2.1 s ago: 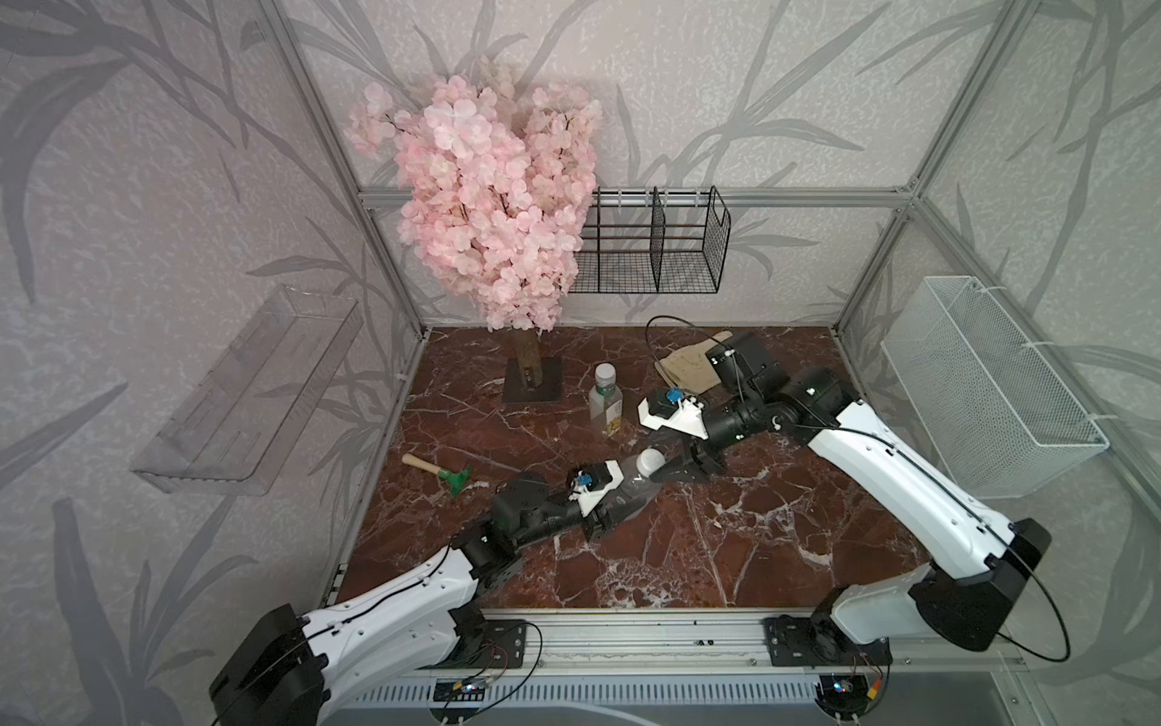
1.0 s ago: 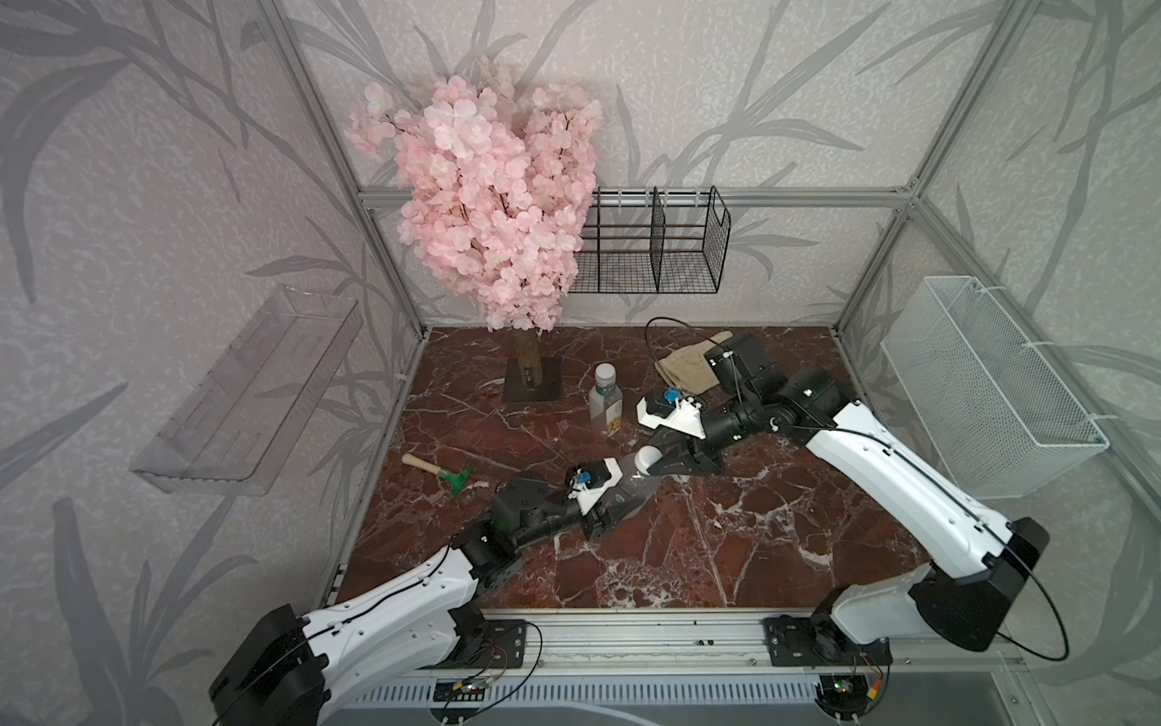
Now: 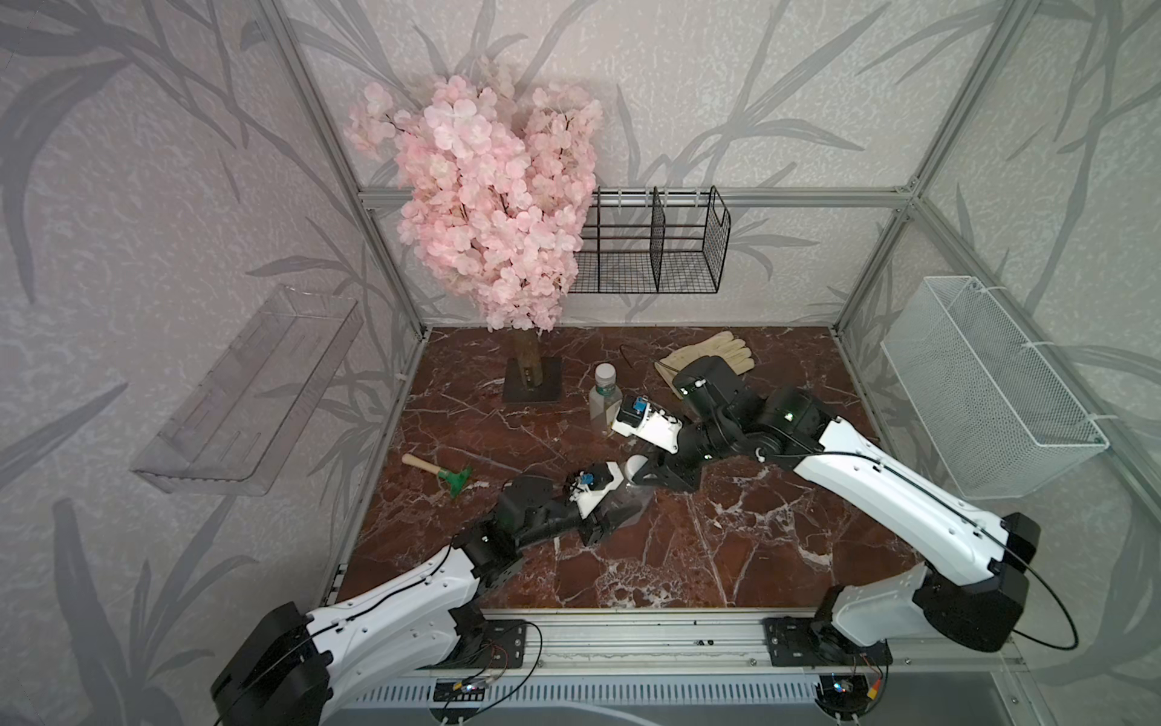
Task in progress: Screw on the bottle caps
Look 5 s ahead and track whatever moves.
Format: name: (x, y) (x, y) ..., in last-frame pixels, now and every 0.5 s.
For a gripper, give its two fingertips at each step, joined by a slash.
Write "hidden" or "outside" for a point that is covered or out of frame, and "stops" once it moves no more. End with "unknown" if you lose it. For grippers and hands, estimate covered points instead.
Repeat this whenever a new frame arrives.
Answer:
clear bottle with white cap: (622, 494) (620, 492) (622, 490) (623, 487) (624, 486) (624, 486) (624, 486) (624, 486) (636, 468) (652, 444) (668, 419)
robot's left gripper: (625, 477)/(639, 507) (623, 475)/(638, 505) (621, 474)/(637, 503) (623, 468)/(639, 497) (625, 469)/(641, 499) (625, 469)/(641, 499) (625, 469)/(641, 499) (624, 469)/(640, 499) (621, 461)/(645, 507) (602, 443)/(637, 486) (554, 426)/(602, 451)
robot's right gripper: (635, 478)/(641, 457) (632, 473)/(641, 454) (631, 470)/(641, 452) (634, 462)/(649, 433) (638, 466)/(647, 429) (635, 472)/(641, 441) (630, 470)/(634, 445) (628, 468)/(632, 449) (628, 463)/(634, 445) (642, 433)/(655, 419) (656, 393)/(676, 389)

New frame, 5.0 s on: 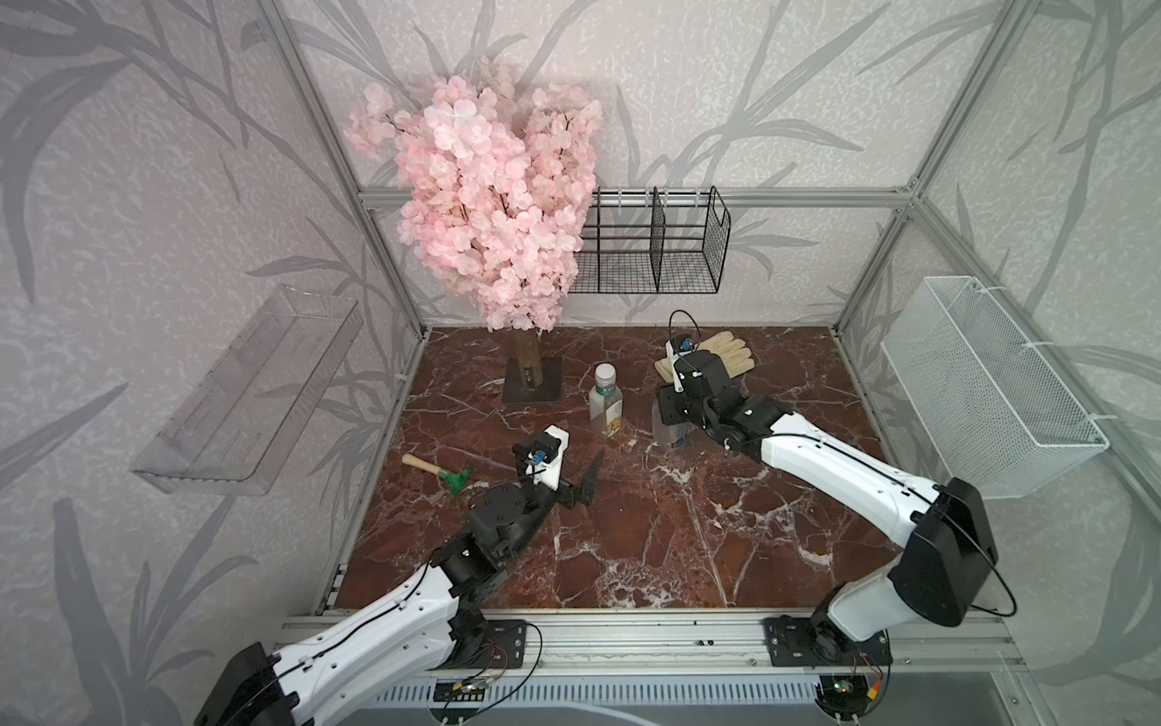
robot's left gripper: (554, 426)/(602, 450) (551, 426)/(599, 449) (550, 427)/(598, 449) (549, 427)/(597, 449) (548, 427)/(596, 448) (547, 426)/(596, 448) (546, 427)/(595, 448) (552, 429)/(599, 451) (567, 395)/(607, 415) (591, 371)/(619, 384) (600, 365)/(621, 375)
robot's right gripper: (658, 391)/(677, 387) (675, 369)/(695, 375) (679, 378)/(698, 386) (678, 382)/(696, 390) (677, 381)/(695, 389) (670, 382)/(700, 395) (660, 377)/(706, 387) (685, 386)/(730, 381) (698, 432)/(741, 424) (708, 435)/(752, 427) (713, 441)/(757, 432)

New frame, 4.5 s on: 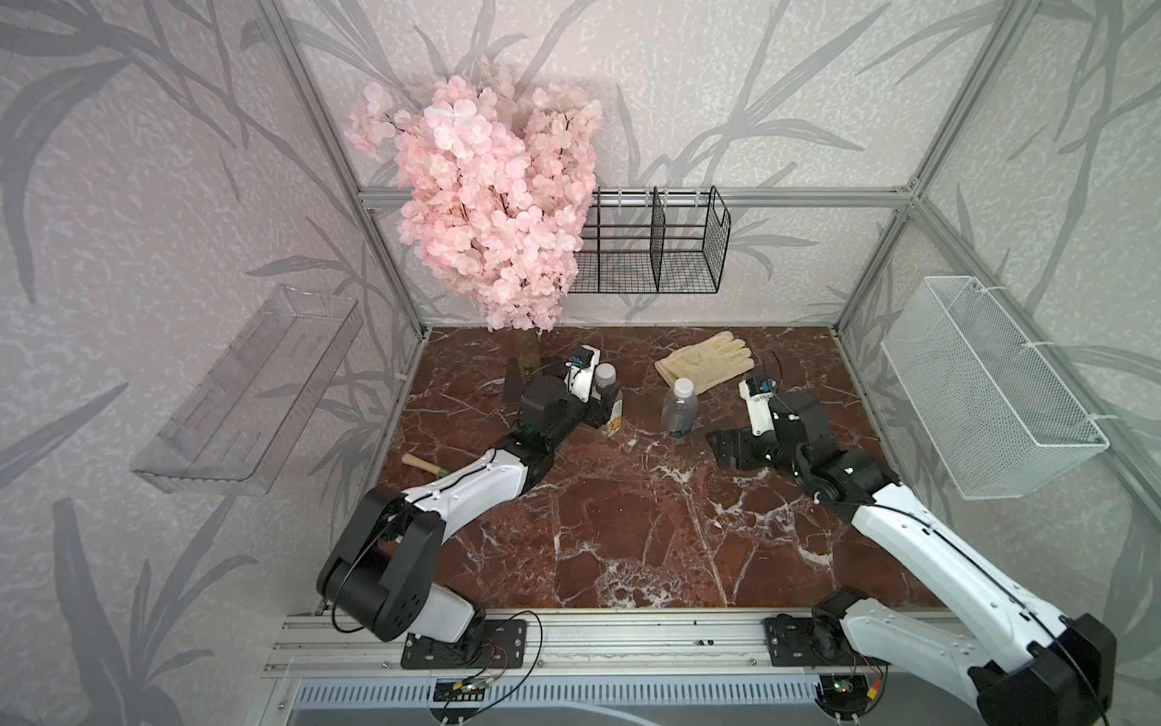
bottle with yellow label: (606, 401) (612, 403) (617, 405) (626, 410) (635, 415) stops
robot's left gripper: (591, 370)/(618, 383) (601, 365)/(622, 376) (613, 370)/(627, 380) (643, 386)/(651, 400) (643, 387)/(650, 404) (633, 378)/(652, 414) (599, 369)/(630, 407) (578, 386)/(612, 425) stops
robot's right gripper: (709, 436)/(753, 428) (713, 441)/(757, 432) (714, 444)/(758, 435) (716, 445)/(760, 435) (718, 448)/(762, 437) (715, 447)/(760, 435) (692, 387)/(736, 379) (675, 390)/(711, 382) (671, 393)/(700, 385) stops

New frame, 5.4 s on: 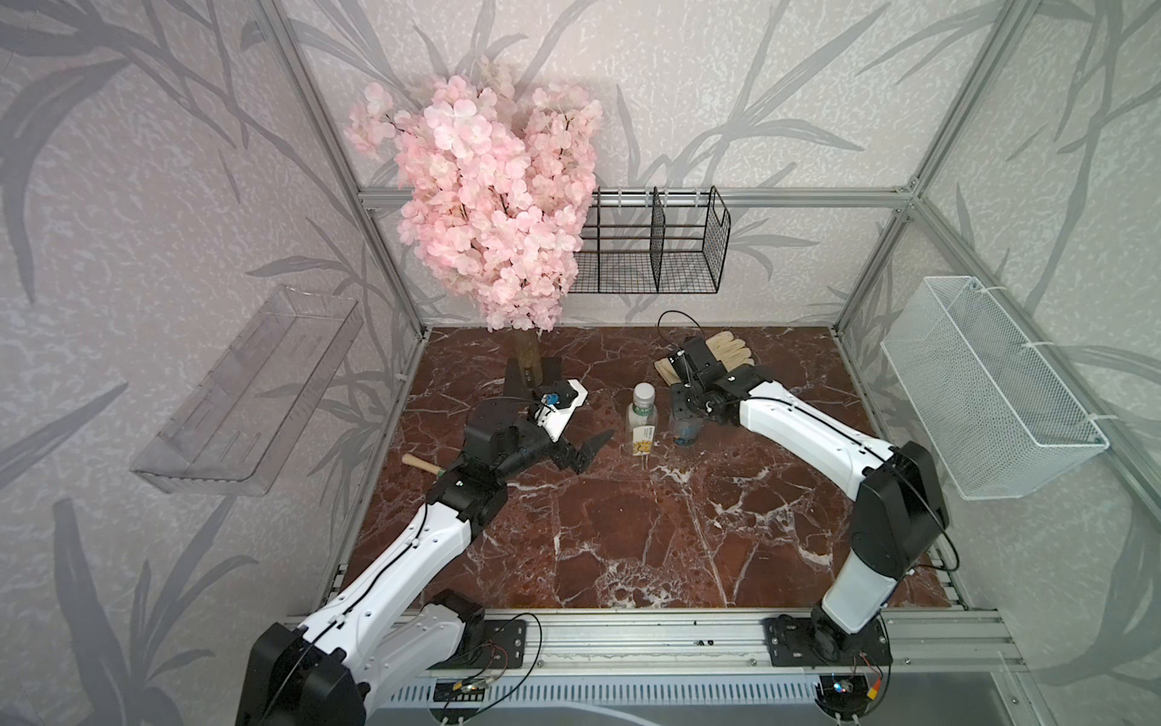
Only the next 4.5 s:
robot's left gripper: (577, 392)/(611, 431) (577, 392)/(611, 431) (575, 392)/(610, 430) (548, 387)/(591, 416) (483, 392)/(534, 396) (433, 433)/(482, 419) (429, 438)/(477, 422) (440, 430)/(488, 419) (453, 427)/(500, 420) (454, 427)/(501, 419)
robot's right gripper: (680, 400)/(700, 399) (683, 406)/(703, 405) (677, 407)/(709, 406) (676, 393)/(719, 393) (712, 384)/(763, 381) (777, 432)/(825, 443) (775, 428)/(820, 435) (770, 422)/(813, 429) stops

